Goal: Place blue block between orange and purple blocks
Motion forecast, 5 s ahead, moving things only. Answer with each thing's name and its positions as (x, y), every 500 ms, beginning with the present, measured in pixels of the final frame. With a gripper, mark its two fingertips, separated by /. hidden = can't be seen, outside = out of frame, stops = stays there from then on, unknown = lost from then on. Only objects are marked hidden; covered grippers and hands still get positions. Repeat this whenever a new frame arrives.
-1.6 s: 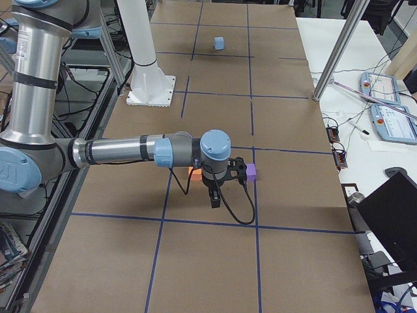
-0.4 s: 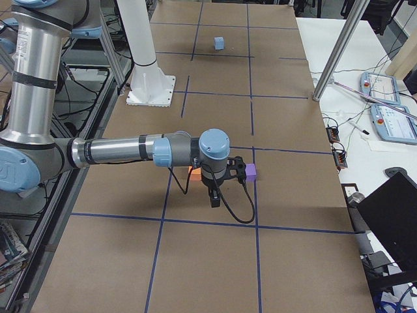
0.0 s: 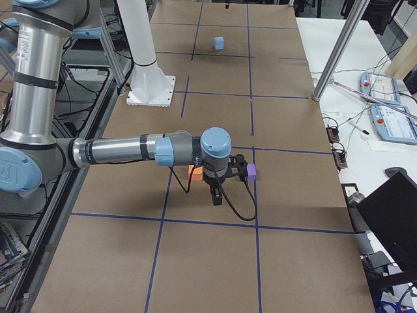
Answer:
light blue block: (219, 43) (219, 43) (219, 43) (221, 45) (224, 47) (225, 59) (226, 76) (226, 92) stops
robot's left gripper: (228, 5)/(226, 9) (223, 23)/(225, 27) (218, 34)/(220, 39) (215, 42)/(217, 48) (219, 46)/(219, 50) (219, 63)/(219, 67) (222, 87)/(221, 92) (223, 91)/(221, 96) (226, 84)/(225, 92) (229, 61)/(229, 66) (225, 36)/(225, 40)
robot's right gripper: (212, 180)/(216, 202) (213, 180)/(218, 202) (212, 181)/(217, 203) (212, 181)/(216, 203) (212, 181)/(216, 203) (211, 180)/(216, 202) (211, 177)/(215, 198) (214, 163)/(219, 184) (230, 131)/(233, 150) (231, 97)/(232, 112) (228, 85)/(227, 97)

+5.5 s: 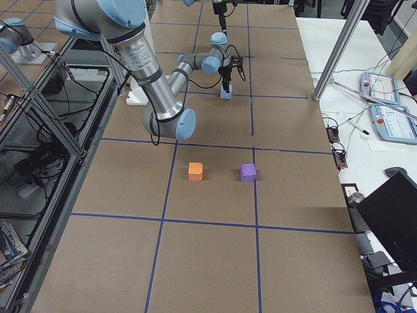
light blue block: (226, 92) (226, 92) (227, 100) (230, 114) (232, 128) (231, 141) (229, 154) (226, 168) (225, 171) stops
robot's right gripper: (229, 82)/(228, 93) (229, 84)/(228, 95) (228, 91)/(228, 98) (229, 93)/(228, 100) (234, 118)/(235, 125) (232, 153)/(233, 161) (228, 163)/(229, 172) (227, 167)/(229, 175) (228, 167)/(229, 176) (228, 159)/(231, 173) (229, 145)/(231, 161)

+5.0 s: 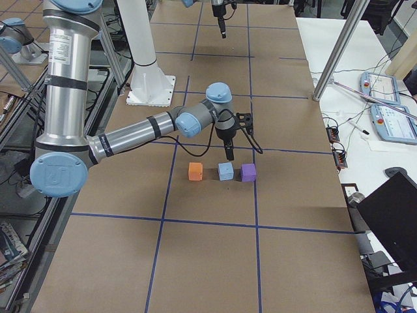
robot's left gripper: (222, 35)/(224, 39) (222, 31)/(221, 37) (228, 16)/(224, 23) (231, 1)/(226, 6) outside outside stops
robot's right gripper: (230, 144)/(232, 160) (232, 151)/(232, 171) (226, 164)/(226, 186) (218, 170)/(218, 192) (213, 172)/(213, 194) (210, 169)/(211, 190) (215, 166)/(217, 186) (218, 164)/(222, 184) stops

